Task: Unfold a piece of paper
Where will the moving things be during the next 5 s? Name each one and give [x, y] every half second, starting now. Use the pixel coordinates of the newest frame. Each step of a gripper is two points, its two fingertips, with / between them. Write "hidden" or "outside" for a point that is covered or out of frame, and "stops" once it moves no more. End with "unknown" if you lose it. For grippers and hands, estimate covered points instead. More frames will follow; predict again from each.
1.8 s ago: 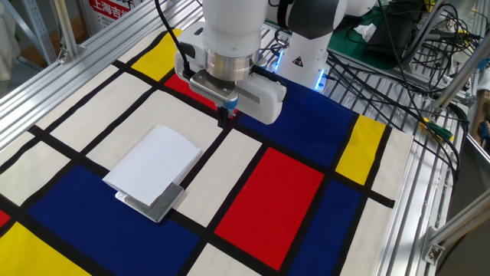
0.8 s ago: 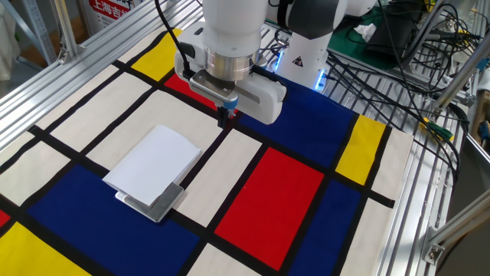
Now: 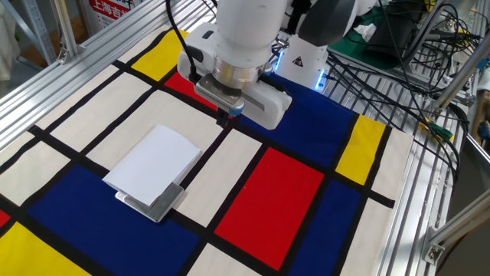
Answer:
gripper: [222, 124]/[222, 124] [222, 125]/[222, 125] [222, 127]/[222, 127] [221, 127]/[221, 127] [228, 127]/[228, 127] [228, 128]/[228, 128] [229, 127]/[229, 127] [227, 140]/[227, 140] [222, 156]/[222, 156] [210, 165]/[210, 165] [208, 173]/[208, 173]

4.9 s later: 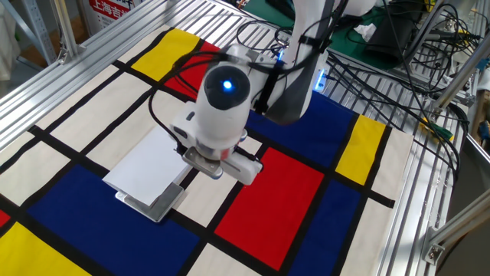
gripper: [208, 172]/[208, 172] [200, 172]/[200, 172] [193, 176]/[193, 176] [191, 176]/[191, 176] [187, 177]/[187, 177] [185, 177]/[185, 177] [182, 175]/[182, 175] [180, 173]/[180, 173] [178, 169]/[178, 169] [171, 159]/[171, 159] [165, 151]/[165, 151]

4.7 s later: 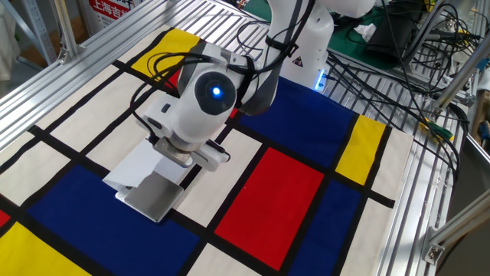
white sheet of paper: [151, 159] [149, 158] [148, 157] [145, 155] [142, 154] [139, 152] [136, 151] [133, 150] stops
gripper: [168, 155]/[168, 155] [161, 144]/[161, 144] [150, 140]/[150, 140] [139, 135]/[139, 135] [126, 130]/[126, 130] [113, 128]/[113, 128] [106, 128]/[106, 128] [106, 129]/[106, 129] [110, 135]/[110, 135] [126, 141]/[126, 141] [154, 143]/[154, 143]

